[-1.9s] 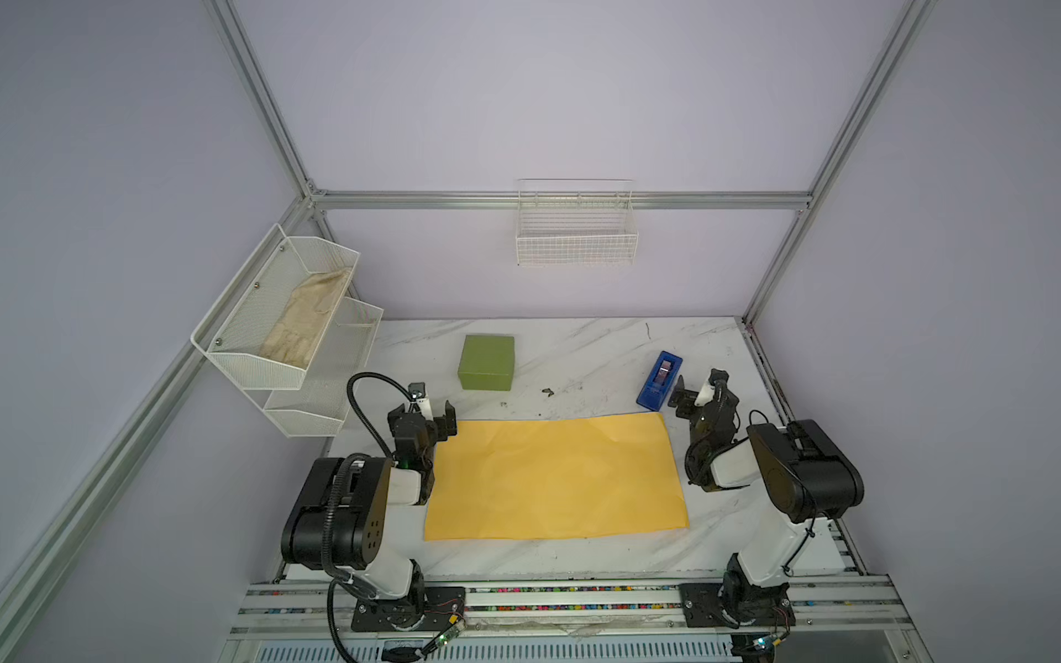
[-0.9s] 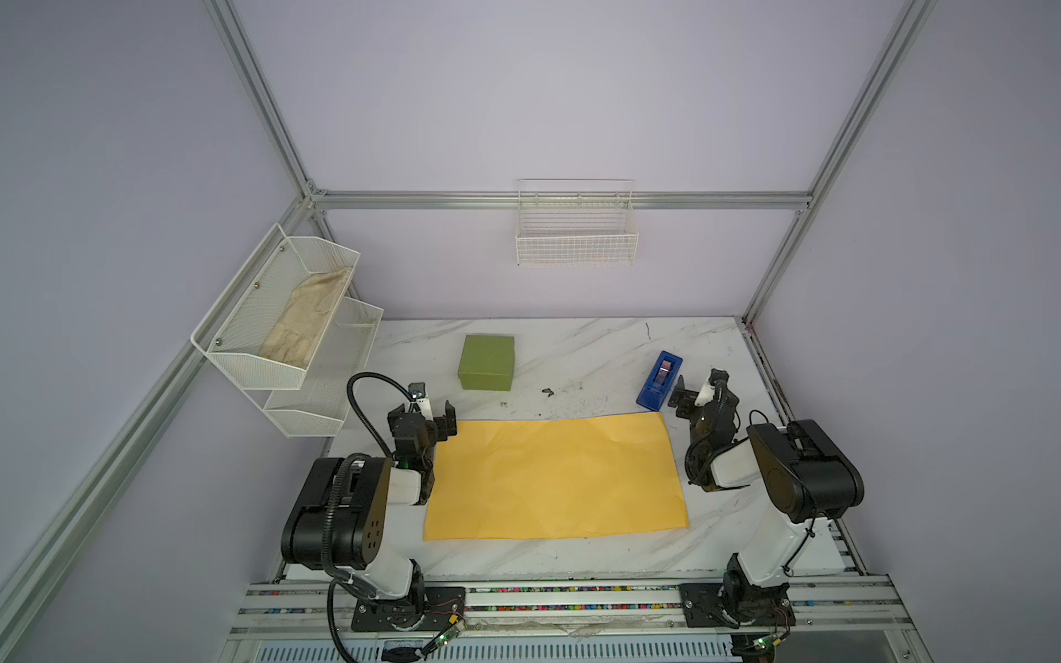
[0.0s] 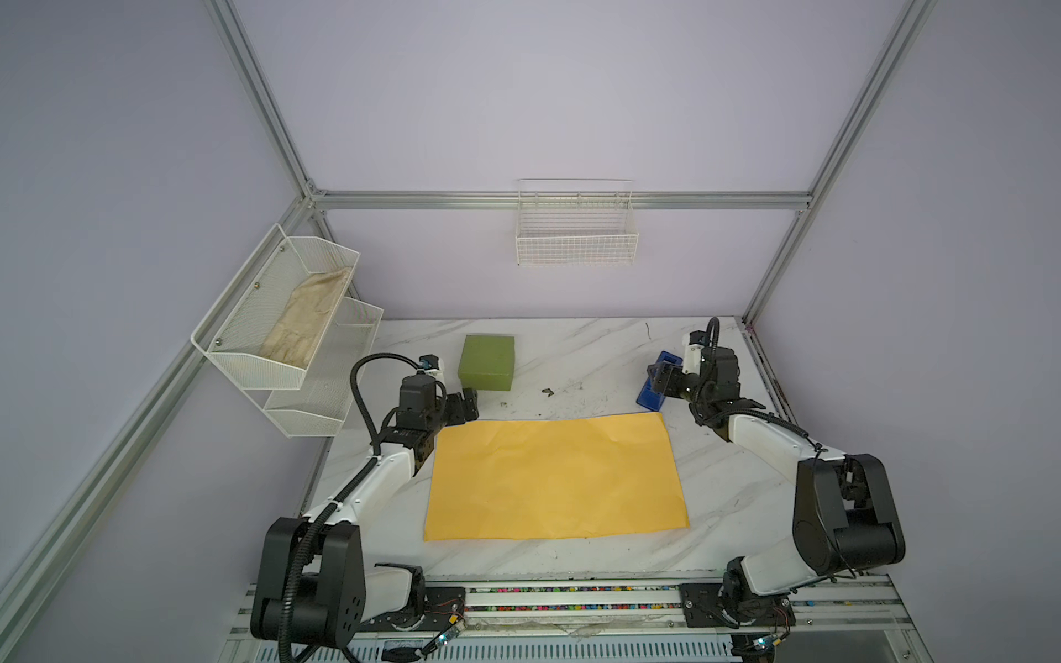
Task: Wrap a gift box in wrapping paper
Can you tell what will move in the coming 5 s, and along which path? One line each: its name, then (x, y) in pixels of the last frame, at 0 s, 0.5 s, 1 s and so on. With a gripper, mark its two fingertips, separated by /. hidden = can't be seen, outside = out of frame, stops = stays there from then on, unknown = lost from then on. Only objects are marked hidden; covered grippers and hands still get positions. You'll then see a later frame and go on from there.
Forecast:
green gift box: (487, 361) (487, 361) (487, 361) (495, 361) (524, 372) (548, 388) (550, 393) (544, 394) (548, 386) stops
robot's left gripper: (437, 397)/(474, 392) (473, 441)/(506, 433) (447, 359)/(482, 351) (461, 353)/(489, 346) (501, 366)/(527, 363) (527, 393)/(554, 389) (523, 392)/(549, 384) (518, 385)/(542, 375) (519, 389)/(539, 375) (512, 388)/(533, 375) (519, 395)/(541, 382)
robot's right gripper: (649, 367)/(673, 371) (590, 391)/(609, 394) (541, 367)/(556, 372) (525, 359)/(539, 366) (544, 366)/(561, 374) (568, 372)/(585, 381) (563, 380)/(579, 389) (553, 361)/(565, 367) (554, 353)/(567, 359) (564, 369)/(573, 372) (573, 368)/(578, 371)

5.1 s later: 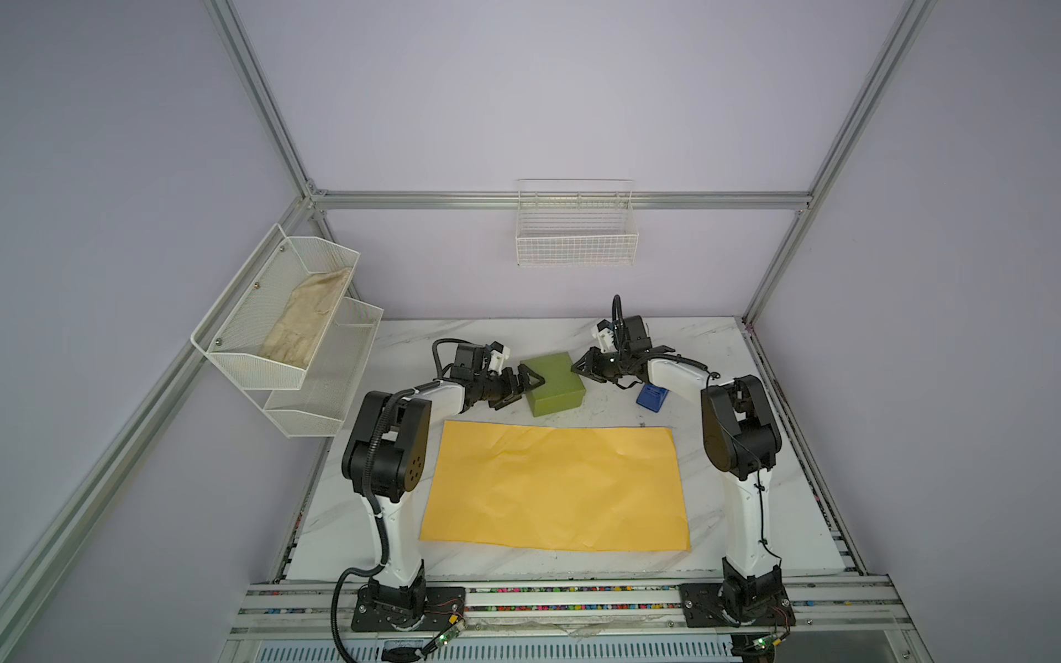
green gift box: (552, 385) (553, 383) (556, 382) (559, 380) (560, 381) (564, 415) (568, 463) (566, 471) stops
robot's left gripper: (522, 393)/(543, 380) (524, 396)/(544, 380) (533, 391)/(550, 375) (541, 386)/(554, 371) (543, 384)/(556, 372) (545, 415)/(561, 405) (549, 464)/(566, 456) (547, 479)/(570, 467) (526, 484)/(558, 474) (525, 486)/(557, 476) (532, 478)/(562, 468)
robot's right gripper: (573, 369)/(578, 370) (575, 368)/(579, 370) (576, 368)/(580, 370) (579, 367)/(583, 369) (587, 357)/(594, 360) (606, 358)/(613, 361) (612, 378)/(620, 381) (613, 383)/(621, 386) (605, 415)/(619, 421) (584, 467)/(603, 475) (573, 467)/(588, 475)

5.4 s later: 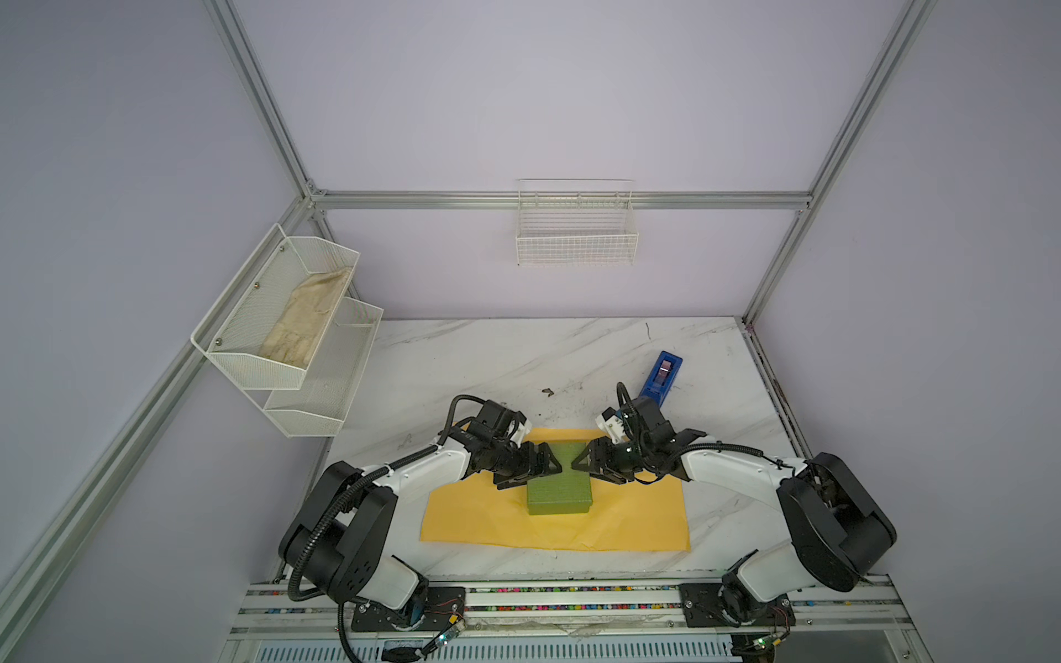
robot's left gripper: (531, 480)/(561, 470) (532, 476)/(562, 468) (532, 450)/(556, 447) (546, 463)/(576, 463) (523, 456)/(560, 455) (534, 463)/(569, 461) (530, 465)/(564, 462) (541, 461)/(574, 459) stops
robot's right gripper: (572, 466)/(586, 473) (574, 467)/(589, 474) (619, 424)/(635, 434) (681, 430)/(702, 450) (672, 450)/(693, 471) (665, 456)/(684, 477) (661, 458)/(677, 477) (658, 452)/(672, 468) (659, 451)/(672, 465) (651, 456)/(658, 462) (633, 449)/(634, 449)

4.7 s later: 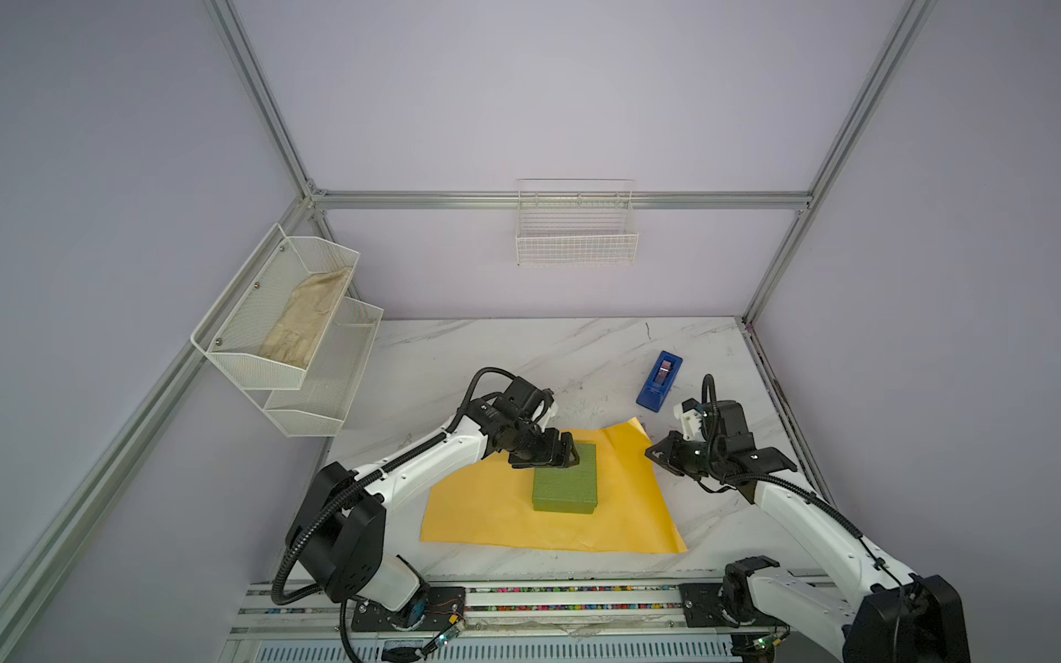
yellow-orange wrapping paper: (550, 486) (530, 487) (524, 485) stops
robot's left gripper: (546, 461)/(578, 460) (566, 442)/(596, 436) (575, 433)/(606, 412) (589, 423)/(612, 394) (594, 420)/(604, 407) (597, 418)/(599, 416) (580, 415)/(580, 415) (572, 432)/(572, 432) (545, 436)/(563, 428) (529, 444)/(564, 440) (530, 470)/(564, 469)
robot's right gripper: (647, 452)/(649, 453) (613, 445)/(613, 445) (608, 435)/(609, 435) (608, 427)/(609, 427) (605, 432)/(605, 433) (600, 434)/(600, 435) (602, 427)/(612, 433) (588, 460)/(593, 462) (571, 471)/(575, 472) stops

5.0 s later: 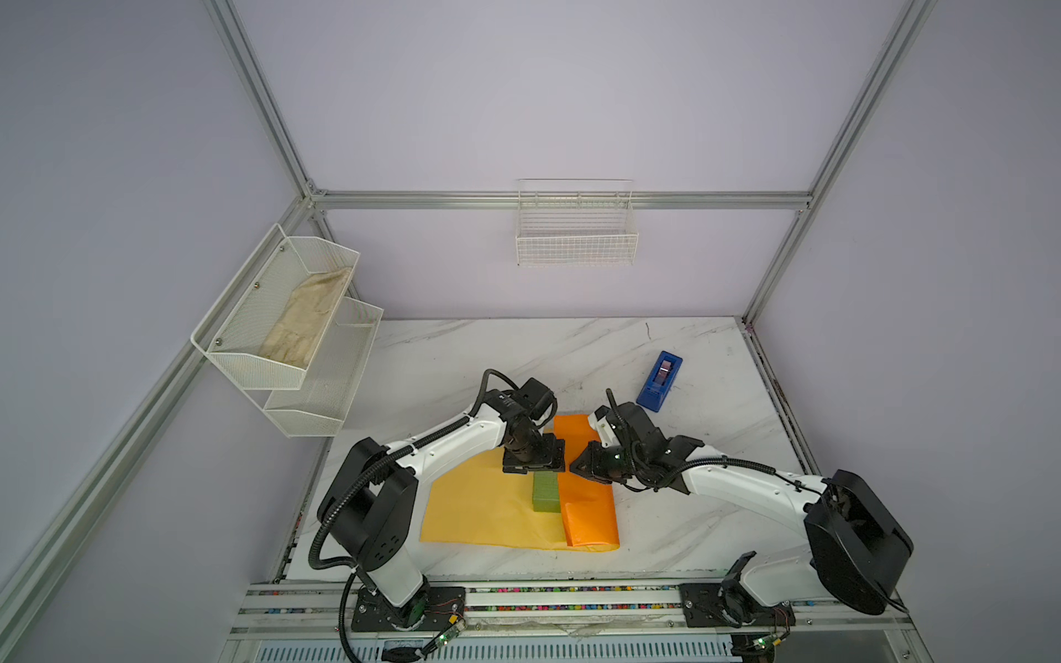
robot's right gripper: (570, 468)/(575, 469) (594, 433)/(610, 441) (587, 463)/(611, 480) (581, 462)/(601, 477) (571, 463)/(591, 472) (568, 464)/(588, 471) (566, 462)/(586, 468) (565, 456)/(581, 461) (560, 458)/(574, 462) (560, 458)/(573, 462) (589, 433)/(606, 441)

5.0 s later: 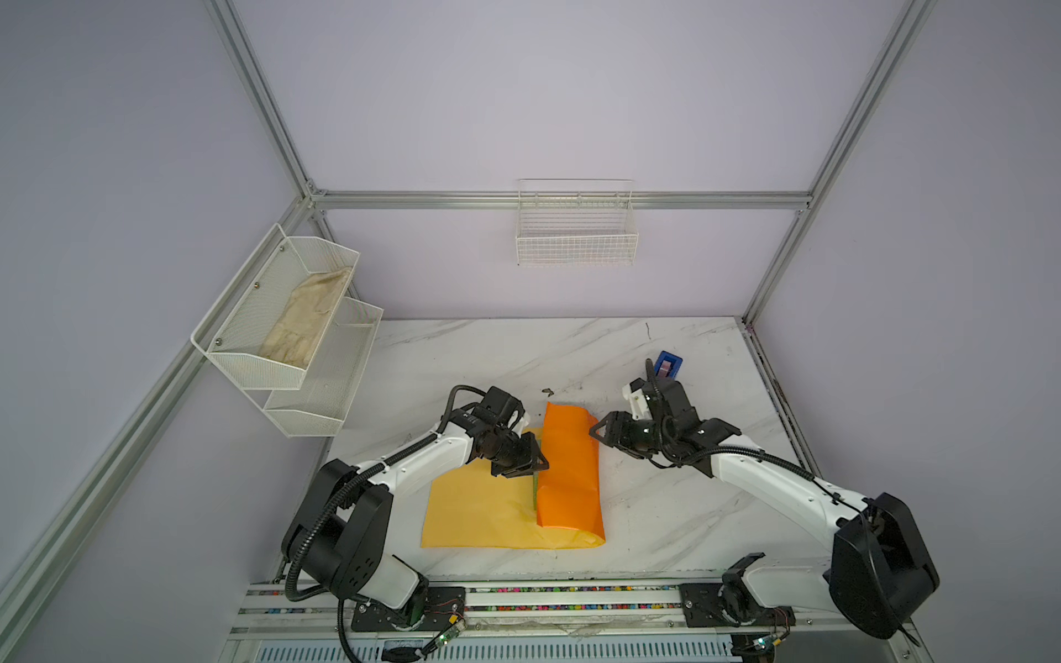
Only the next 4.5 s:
robot's left gripper: (536, 471)/(546, 467) (528, 477)/(544, 472) (514, 479)/(540, 470) (515, 470)/(541, 462) (524, 471)/(545, 464) (532, 471)/(551, 465) (537, 468)/(553, 463) (537, 467)/(550, 464) (528, 469)/(552, 463) (532, 486)/(556, 484)
robot's right gripper: (589, 433)/(607, 441) (584, 461)/(602, 469) (577, 463)/(595, 470) (578, 463)/(594, 469) (579, 461)/(595, 467) (581, 461)/(598, 469) (581, 466)/(598, 473) (581, 455)/(593, 458) (566, 471)/(571, 473) (564, 470)/(569, 472)

